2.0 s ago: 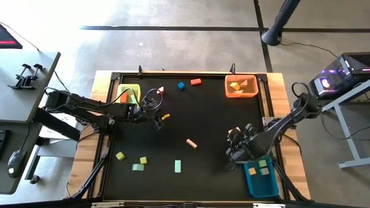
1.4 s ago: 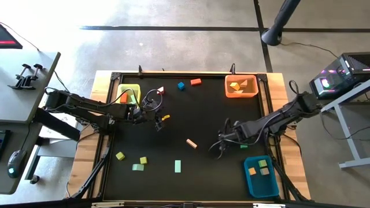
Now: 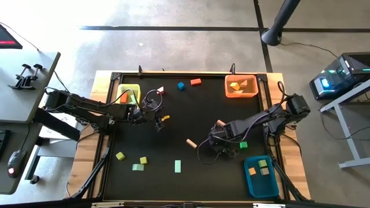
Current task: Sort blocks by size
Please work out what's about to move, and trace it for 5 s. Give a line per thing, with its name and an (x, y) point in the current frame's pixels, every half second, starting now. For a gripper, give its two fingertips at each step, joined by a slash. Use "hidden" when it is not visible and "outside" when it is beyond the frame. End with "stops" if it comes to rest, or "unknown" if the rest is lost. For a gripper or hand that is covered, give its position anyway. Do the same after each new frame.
left gripper: (157, 110)/(157, 120) (157, 110)/(157, 120) (157, 110)/(157, 120) (157, 110)/(157, 120) (159, 113)/(158, 124) (162, 121)/(160, 133) (161, 130)/(156, 143) (146, 154)/(136, 164) (140, 158)/(131, 168) (142, 158)/(133, 167) (148, 154)/(143, 159)
right gripper: (229, 136)/(226, 143) (230, 129)/(227, 136) (235, 112)/(231, 120) (240, 93)/(236, 102) (235, 90)/(230, 99) (213, 109)/(211, 118) (200, 126)/(198, 133) (191, 121)/(188, 128) (187, 116)/(185, 123) (186, 117)/(185, 124) (187, 122)/(185, 129)

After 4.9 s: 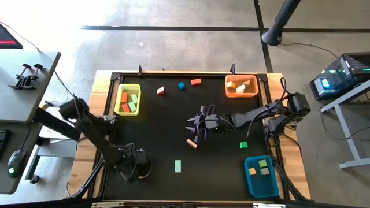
yellow-green cube: hidden (158, 140) (165, 135) hidden hidden hidden hidden hidden hidden hidden hidden
left gripper: (145, 158)/(140, 163) (160, 138)/(157, 144) (167, 131)/(162, 142) (169, 129)/(164, 141) (170, 128)/(165, 141) stops
right gripper: (187, 120)/(185, 127) (188, 128)/(187, 136) (191, 129)/(189, 136) (191, 129)/(189, 136) (191, 129)/(189, 136) (191, 129)/(189, 136) (191, 129)/(189, 136) (191, 129)/(188, 136) (197, 126)/(195, 134) (221, 119)/(217, 129) (221, 116)/(218, 122)

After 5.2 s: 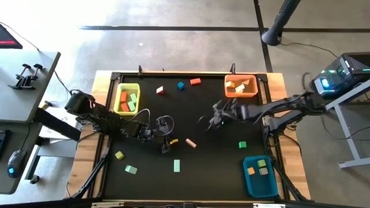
wooden rectangular block: hidden hidden (197, 118) (193, 129) (193, 133) (192, 135) (188, 135) hidden hidden (121, 107) (121, 107)
left gripper: (171, 129)/(168, 142) (171, 127)/(173, 138) (177, 125)/(181, 135) (189, 125)/(190, 135) (193, 128)/(192, 137) (191, 132)/(189, 138) (176, 126)/(174, 132) (138, 109)/(138, 115) (151, 114)/(148, 124) (164, 119)/(158, 132) (169, 124)/(170, 135)
right gripper: (219, 111)/(216, 117) (209, 109)/(206, 116) (200, 115)/(198, 121) (195, 126)/(195, 132) (195, 130)/(197, 134) (195, 131)/(197, 135) (192, 127)/(193, 132) (192, 122)/(192, 128) (192, 130)/(193, 137) (192, 138)/(194, 146) (217, 138)/(217, 148)

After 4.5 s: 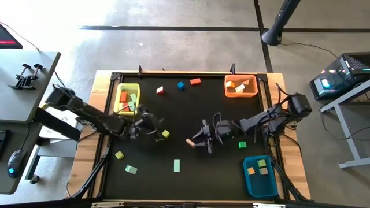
green cube: (243, 145) hidden hidden hidden hidden hidden hidden (262, 187) stops
left gripper: (164, 119)/(158, 132) (169, 124)/(170, 135) (175, 129)/(181, 139) (175, 129)/(182, 138) (175, 128)/(182, 138) (175, 128)/(182, 138) (172, 129)/(178, 139) (168, 129)/(173, 140) (165, 128)/(169, 140) (171, 127)/(175, 139) (179, 129)/(181, 140)
right gripper: (192, 138)/(194, 146) (217, 138)/(217, 148) (243, 139)/(241, 150) (246, 148)/(247, 156) (249, 157)/(253, 162) (256, 177)/(264, 183) (226, 157)/(228, 165) (199, 140)/(196, 150) (194, 139)/(191, 146) (195, 140)/(193, 145) (191, 138)/(190, 143)

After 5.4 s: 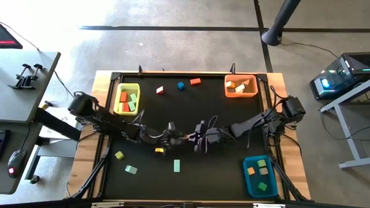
wooden rectangular block: (184, 137) (182, 136) (180, 135) hidden hidden hidden hidden (129, 96) stops
left gripper: (185, 132)/(184, 143) (184, 132)/(181, 140) (182, 131)/(179, 138) (142, 97)/(142, 104) (131, 92)/(132, 101) (136, 94)/(138, 106) (148, 105)/(150, 114) (160, 115)/(162, 123) (162, 119)/(161, 127) (151, 135)/(145, 144) (143, 149)/(134, 158)
right gripper: (186, 135)/(187, 140) (187, 135)/(189, 140) (187, 135)/(190, 140) (192, 133)/(190, 138) (192, 133)/(190, 138) (190, 133)/(188, 138) (182, 129)/(179, 137) (173, 125)/(169, 137) (170, 128)/(168, 140) (171, 125)/(168, 138) (172, 125)/(170, 138)

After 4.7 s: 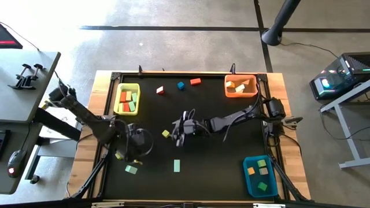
mint green triangular block: (132, 170) hidden hidden hidden hidden (183, 132) (183, 133) (200, 116) hidden hidden hidden
left gripper: (145, 144)/(135, 154) (141, 152)/(134, 160) (138, 159)/(132, 167) (135, 167)/(130, 173) (165, 144)/(162, 150) (183, 128)/(182, 135) (184, 129)/(182, 137) (176, 125)/(175, 137) (170, 124)/(169, 137) stops
right gripper: (172, 123)/(169, 136) (172, 126)/(170, 139) (172, 129)/(171, 142) (172, 132)/(171, 145) (180, 132)/(182, 147) (185, 127)/(188, 143) (185, 128)/(187, 138) (202, 113)/(201, 120) (230, 86)/(227, 92) (241, 81)/(238, 88) (246, 80)/(241, 90)

